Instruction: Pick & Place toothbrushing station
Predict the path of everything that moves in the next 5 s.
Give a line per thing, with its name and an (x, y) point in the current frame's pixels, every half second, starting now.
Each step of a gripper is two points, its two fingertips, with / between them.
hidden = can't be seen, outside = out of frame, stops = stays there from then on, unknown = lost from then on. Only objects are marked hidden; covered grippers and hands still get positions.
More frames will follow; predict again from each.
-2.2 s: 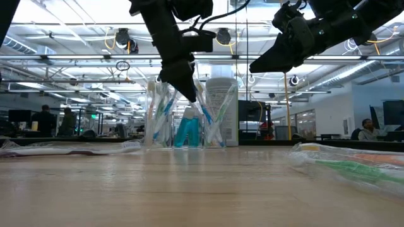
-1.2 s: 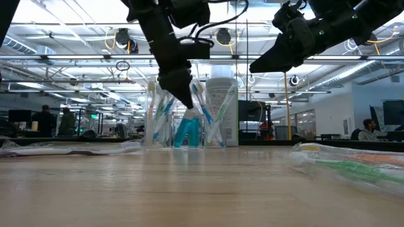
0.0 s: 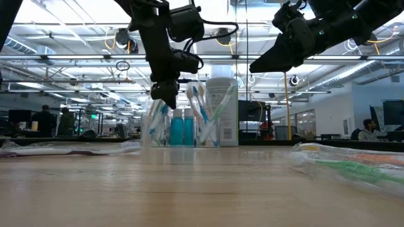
wrapped orange toothbrush: (357, 155) (357, 155) (357, 155) (357, 155) (357, 154) (356, 154) (341, 146) (268, 109) (208, 81) (204, 90) (200, 100)
robot's left gripper: (174, 102)/(174, 108) (177, 66)/(178, 70) (135, 38)/(137, 36) (112, 83)/(107, 78) (113, 84)/(106, 81) (114, 84)/(107, 80) (115, 84)/(108, 79) (117, 82)/(110, 78) (123, 78)/(115, 75) stops
robot's right gripper: (252, 66)/(252, 68) (252, 66)/(252, 68) (252, 62)/(252, 66) (249, 76)/(250, 80) (333, 130)/(334, 134) (320, 141)/(322, 142) (303, 148)/(303, 149) (217, 29)/(217, 30) (206, 60)/(206, 60) (201, 89)/(202, 89) (199, 87)/(203, 88)

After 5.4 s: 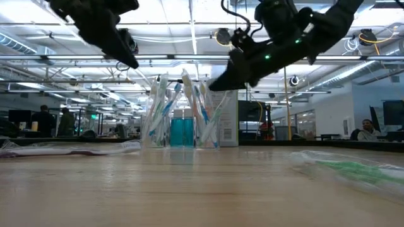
wrapped purple and white toothbrush: (71, 149) (71, 149) (82, 149) (132, 121) (201, 71) (206, 94) (209, 107) (211, 111) stops
robot's left gripper: (137, 68)/(130, 64) (123, 132)/(124, 129) (119, 159)/(120, 160) (187, 114)/(187, 114) (216, 40)/(217, 40) (221, 74)/(222, 73) (215, 93)/(215, 93) (203, 87)/(207, 87) (197, 78)/(205, 76) (201, 79)/(208, 78) (201, 79)/(208, 78)
robot's right gripper: (213, 87)/(216, 88) (243, 93)/(245, 94) (243, 93)/(245, 94) (242, 92)/(244, 93) (242, 92)/(244, 93) (241, 91)/(243, 93) (245, 95)/(247, 96) (270, 105)/(272, 112) (307, 119)/(312, 134) (279, 138)/(281, 153) (285, 157)/(280, 164)

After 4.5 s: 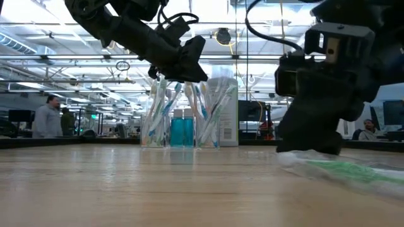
wrapped green toothbrush: (350, 171) (356, 167) (338, 149) (289, 129) (266, 120) (249, 114) (245, 111) (240, 107) (191, 93) (158, 87) (157, 98)
robot's left gripper: (201, 79)/(208, 78) (201, 79)/(208, 78) (202, 79)/(208, 78) (216, 53)/(220, 49) (207, 84)/(209, 76) (220, 98)/(225, 87) (232, 89)/(237, 77) (232, 86)/(233, 85) (202, 81)/(202, 80) (145, 57)/(145, 56) (147, 71)/(147, 71)
robot's right gripper: (279, 136)/(281, 151) (284, 155)/(279, 163) (270, 153)/(270, 153) (236, 89)/(236, 89) (232, 75)/(232, 75) (225, 65)/(225, 65) (223, 60)/(223, 60) (222, 57)/(222, 57) (226, 70)/(226, 71) (229, 75)/(228, 77) (228, 73)/(228, 76)

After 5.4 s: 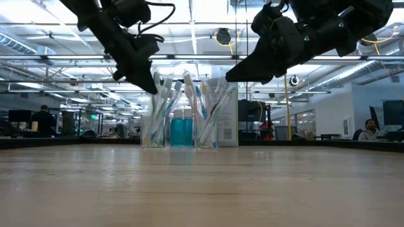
wrapped green toothbrush: (155, 107) (148, 110) (146, 108) stops
small blue mouthwash bottle: hidden hidden hidden hidden hidden hidden (395, 111) (286, 59) (255, 84) (247, 93) (241, 86)
robot's left gripper: (150, 98)/(150, 98) (142, 102)/(147, 102) (133, 75)/(138, 72) (137, 64)/(142, 61) (146, 53)/(151, 50) (147, 51)/(152, 48) (148, 51)/(153, 47) (155, 48)/(157, 41) (188, 30)/(188, 22) (219, 66)/(218, 62) (249, 70)/(247, 69)
robot's right gripper: (228, 75)/(228, 77) (268, 103)/(266, 108) outside outside outside outside outside (278, 62)/(280, 68) (257, 108)/(254, 110) (249, 121)/(247, 122) (242, 102)/(238, 105)

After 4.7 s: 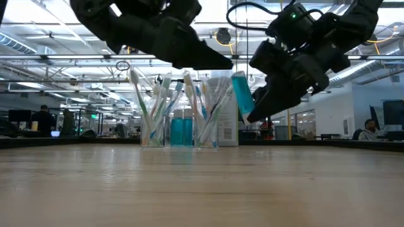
small blue mouthwash bottle: (244, 97) (239, 79) (239, 77) (237, 74) (231, 63) (225, 53) (212, 45) (213, 22) (217, 15) (221, 11) (223, 8)
robot's left gripper: (231, 66)/(228, 64) (244, 79)/(240, 79) (244, 76)/(241, 77) (244, 75)/(241, 77) (245, 71)/(242, 73) (230, 53)/(228, 59) (216, 44)/(214, 52) (218, 23)/(215, 32) (220, 16)/(216, 25) (229, 6)/(225, 17) (231, 7)/(227, 17)
robot's right gripper: (249, 118)/(246, 119) (241, 102)/(237, 104) (241, 101)/(237, 104) (241, 100)/(236, 104) (246, 89)/(238, 96) (257, 73)/(248, 85) (230, 47)/(232, 65) (226, 42)/(229, 61) (225, 16)/(224, 40) (224, 15)/(223, 36) (226, 11)/(224, 23)

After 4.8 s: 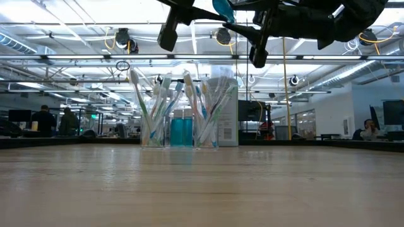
small blue mouthwash bottle: (223, 8) (223, 8) (223, 15) (222, 23) (216, 42) (202, 67) (185, 104) (183, 120) (183, 126) stops
robot's left gripper: (231, 7)/(227, 17) (231, 7)/(227, 17) (230, 8)/(226, 19) (218, 1)/(214, 28) (176, 4)/(177, 22) (152, 21)/(154, 21) (152, 31)/(154, 32) (156, 40)/(158, 42) (156, 41)/(158, 42) (151, 42)/(155, 44) (112, 28)/(115, 25)
robot's right gripper: (226, 11)/(224, 25) (226, 11)/(224, 23) (226, 11)/(225, 23) (226, 13)/(225, 24) (223, 29)/(223, 36) (196, 46)/(198, 49) (182, 85)/(186, 85) (185, 97)/(189, 98) (187, 101)/(192, 100) (203, 64)/(206, 63) outside/(253, 6)

